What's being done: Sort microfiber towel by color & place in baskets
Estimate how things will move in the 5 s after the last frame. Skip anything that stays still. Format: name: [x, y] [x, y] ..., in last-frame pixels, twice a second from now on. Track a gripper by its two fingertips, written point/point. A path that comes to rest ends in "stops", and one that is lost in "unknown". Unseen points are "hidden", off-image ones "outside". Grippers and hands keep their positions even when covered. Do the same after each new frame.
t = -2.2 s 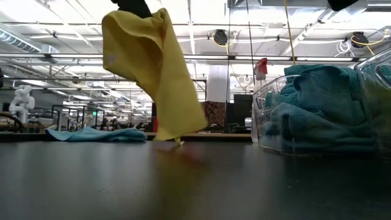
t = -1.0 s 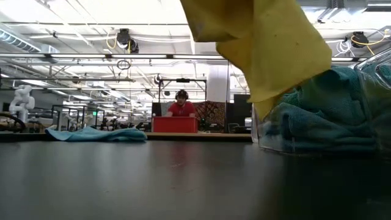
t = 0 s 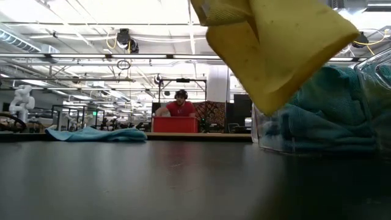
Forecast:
yellow microfiber towel: [279, 32] [292, 5] [303, 3] hidden hidden hidden hidden hidden hidden hidden hidden

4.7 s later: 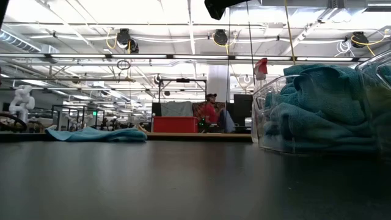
left gripper: outside outside outside outside outside outside outside outside [185, 106]/[189, 105] [141, 115]/[149, 117] [103, 124]/[117, 127]

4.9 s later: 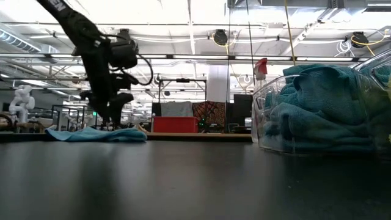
blue microfiber towel: [97, 134] [97, 134] [101, 135] [106, 134] [128, 119] [151, 104] [177, 61] [214, 33] [223, 20] [232, 7] [240, 8]
left gripper: [105, 123]/[117, 126] [97, 129]/[115, 131] [100, 135]/[119, 137] [115, 136]/[120, 136] [138, 111]/[143, 110] [161, 86]/[165, 84] outside outside outside outside outside

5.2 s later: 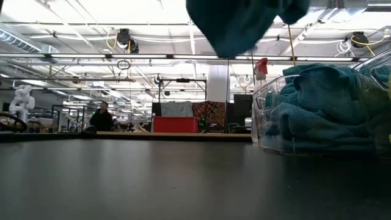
blue microfiber towel: [243, 12] [296, 20] [333, 51] [337, 76] [342, 79] [347, 66] [352, 53] [355, 42] [349, 45] [341, 68] [343, 87]
left gripper: outside [224, 2]/[229, 15] [223, 4]/[228, 17] [223, 10]/[227, 28] [225, 17]/[228, 36] [228, 24]/[230, 42] [231, 31]/[232, 47] [231, 31]/[232, 47] [231, 30]/[232, 47] [232, 29]/[233, 46] [236, 26]/[236, 43]
right gripper: outside outside [369, 38]/[374, 40] [365, 81]/[370, 82] [365, 82]/[370, 83] [368, 56]/[373, 57] [371, 31]/[376, 33] [371, 13]/[376, 15] [362, 17]/[368, 19] [348, 61]/[357, 62] [348, 97]/[356, 98]

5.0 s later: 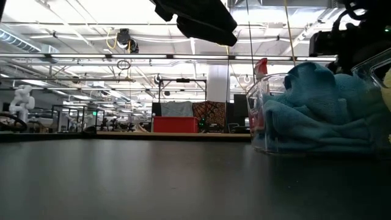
blue microfiber towel: [343, 87] [341, 77] [342, 71] [343, 65] [343, 67] [343, 72] [343, 87] [351, 71] [351, 69] stops
clear basket of blue towels: [313, 114] [316, 113] [316, 113] [316, 113] [316, 113] [316, 113] [316, 113] [321, 112] stops
left gripper: [236, 26]/[236, 43] [236, 26]/[236, 43] [236, 26]/[236, 43] [236, 26]/[236, 43] [236, 25]/[236, 43] [236, 25]/[236, 43] [235, 24]/[235, 42] [235, 24]/[235, 42] [191, 22]/[193, 38] [147, 20]/[151, 34] [125, 25]/[130, 38]
right gripper: [348, 97]/[356, 98] [351, 76]/[358, 78] [343, 51]/[349, 52] [335, 25]/[340, 26] [342, 41]/[348, 42] [354, 67]/[360, 68] [357, 99]/[363, 100] [353, 57]/[359, 59] outside outside outside

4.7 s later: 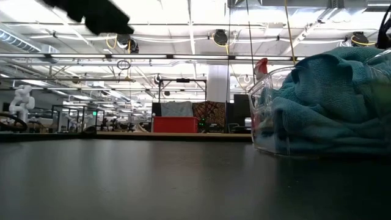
left gripper: [129, 20]/[134, 32] [123, 29]/[128, 42] [117, 39]/[122, 52] [116, 47]/[120, 59] [122, 51]/[123, 61] [125, 52]/[123, 59] [120, 51]/[116, 57] [110, 59]/[107, 63] [104, 64]/[102, 67] stops
right gripper: outside outside outside [320, 31]/[325, 33] [311, 46]/[315, 48] [305, 52]/[309, 55] [306, 47]/[309, 50] [305, 43]/[308, 46] [305, 39]/[307, 42] [305, 39]/[307, 44] [305, 40]/[307, 46]

